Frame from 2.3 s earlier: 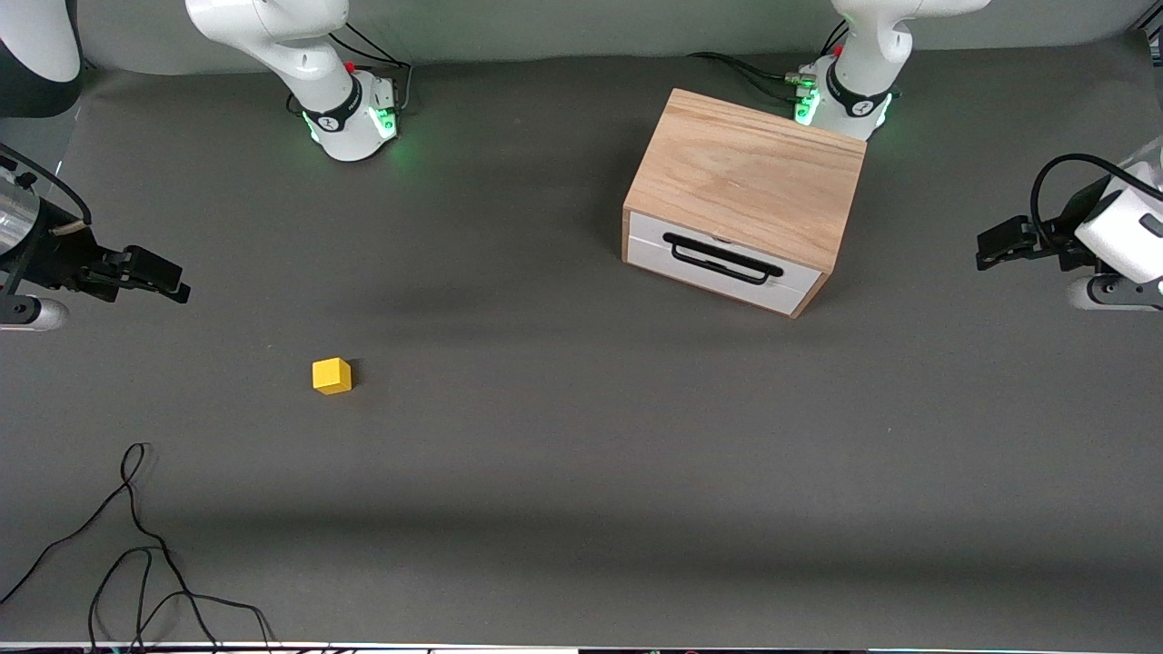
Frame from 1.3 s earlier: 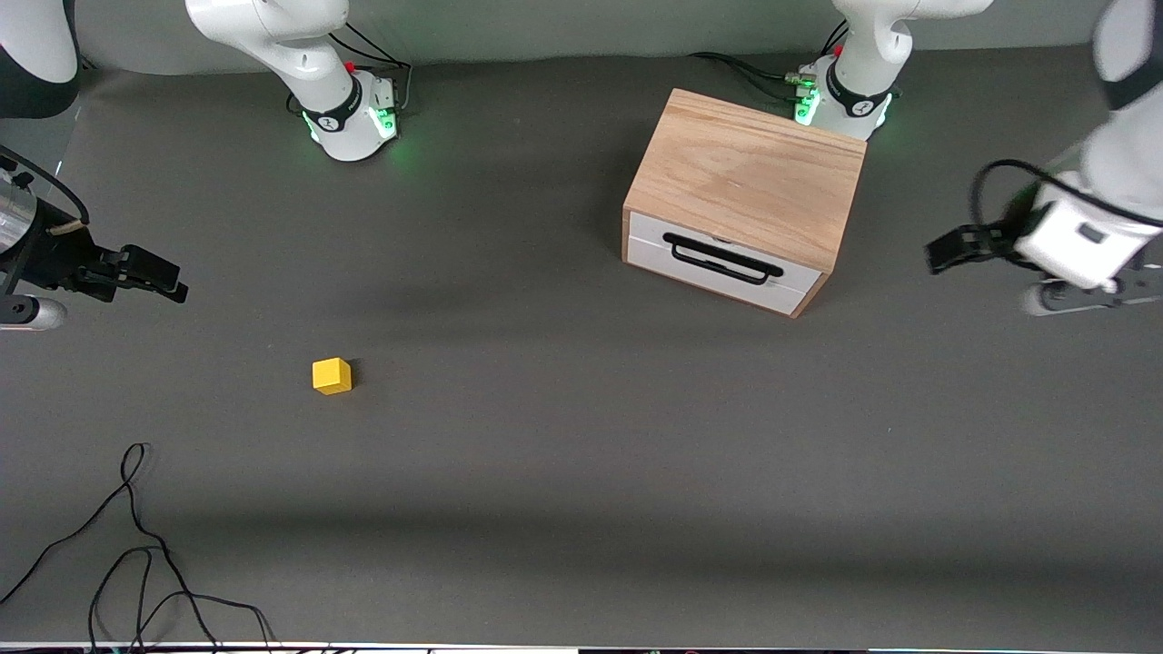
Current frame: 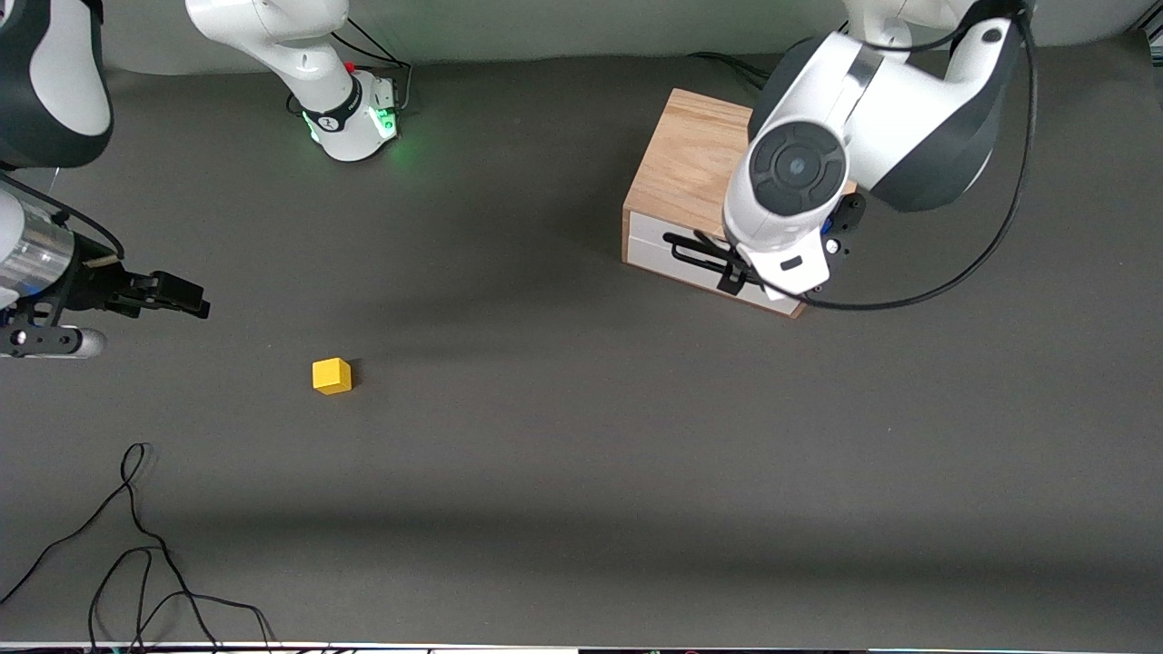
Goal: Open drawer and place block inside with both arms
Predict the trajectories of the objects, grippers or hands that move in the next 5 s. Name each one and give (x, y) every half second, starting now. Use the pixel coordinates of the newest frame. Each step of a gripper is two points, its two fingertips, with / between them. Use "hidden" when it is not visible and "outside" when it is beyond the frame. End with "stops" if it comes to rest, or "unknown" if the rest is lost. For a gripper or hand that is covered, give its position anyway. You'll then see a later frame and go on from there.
white-fronted wooden drawer: (738, 222) (738, 222) (738, 222) (738, 222) (738, 223) (734, 231) (726, 251) (719, 265) (713, 277) (707, 292) (701, 303)
robot's left gripper: (733, 273)/(758, 214) (725, 318)/(737, 261) (723, 325)/(733, 272) (711, 312)/(722, 261) (713, 315)/(724, 265) (709, 331)/(720, 281) (694, 361)/(705, 310) (690, 374)/(702, 323) (684, 387)/(697, 336) (677, 404)/(690, 354) (659, 437)/(672, 386)
robot's right gripper: (142, 311)/(205, 313) (163, 328)/(223, 329) (180, 338)/(239, 337) (209, 351)/(266, 348) (229, 369)/(284, 364) (246, 380)/(299, 374) (283, 388)/(332, 381) (302, 379)/(348, 371) (308, 380)/(354, 372) stops

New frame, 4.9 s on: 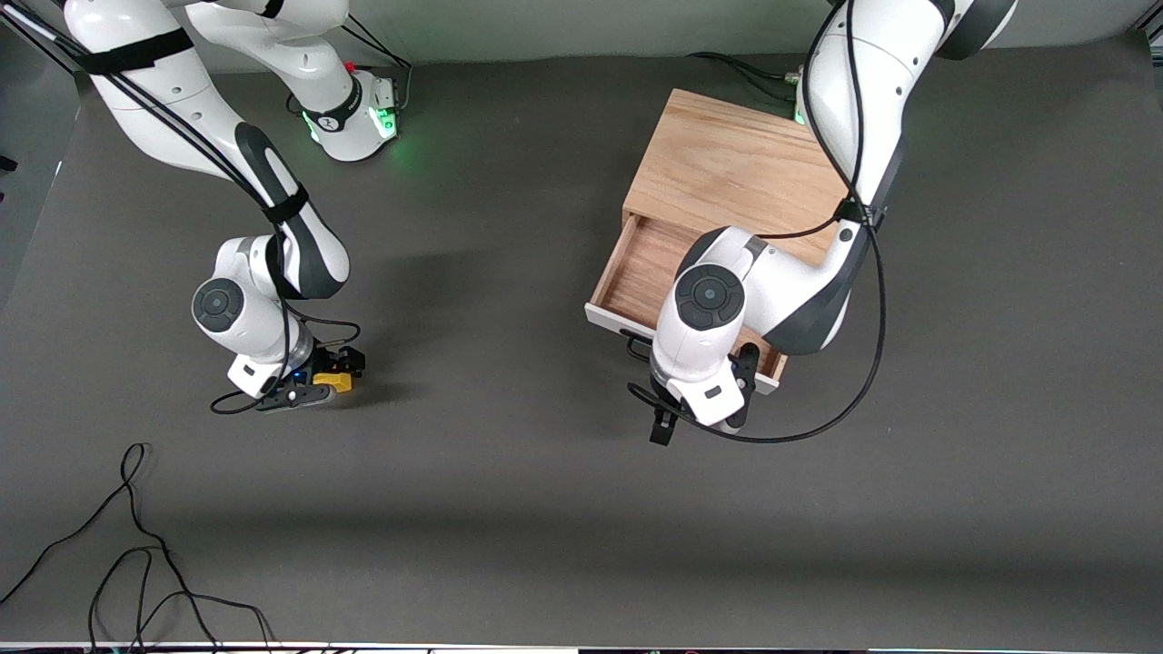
yellow block: (331, 376) (331, 376) (331, 376) (318, 374) (305, 352) (395, 308) (573, 281) (657, 284) (666, 286) stops
robot's left gripper: (660, 432)/(674, 382) (698, 471)/(710, 415) (820, 430)/(852, 373) (935, 350)/(992, 311) (993, 273)/(1065, 259) (992, 259)/(1068, 260) (1000, 258)/(1080, 260) (986, 258)/(1064, 261) stops
robot's right gripper: (311, 382)/(356, 374) (311, 382)/(356, 374) (322, 382)/(348, 377) (308, 380)/(336, 374) (297, 353)/(331, 351) (396, 295)/(431, 302) (570, 284)/(604, 293) (657, 274)/(687, 284) (652, 282)/(679, 295) (654, 279)/(680, 292) (645, 277)/(688, 297)

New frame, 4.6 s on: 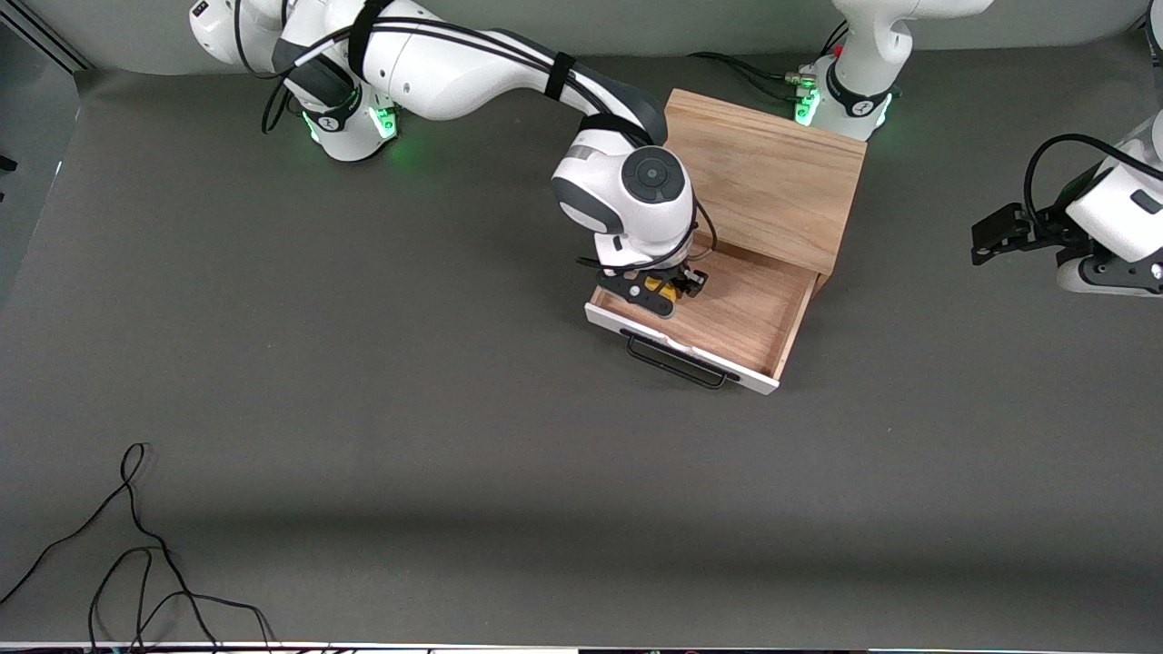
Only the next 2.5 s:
robot's right gripper: (652, 281)/(679, 294) (646, 277)/(692, 298) (594, 273)/(646, 299) (369, 273)/(431, 297) (174, 286)/(233, 304) (161, 263)/(220, 272)

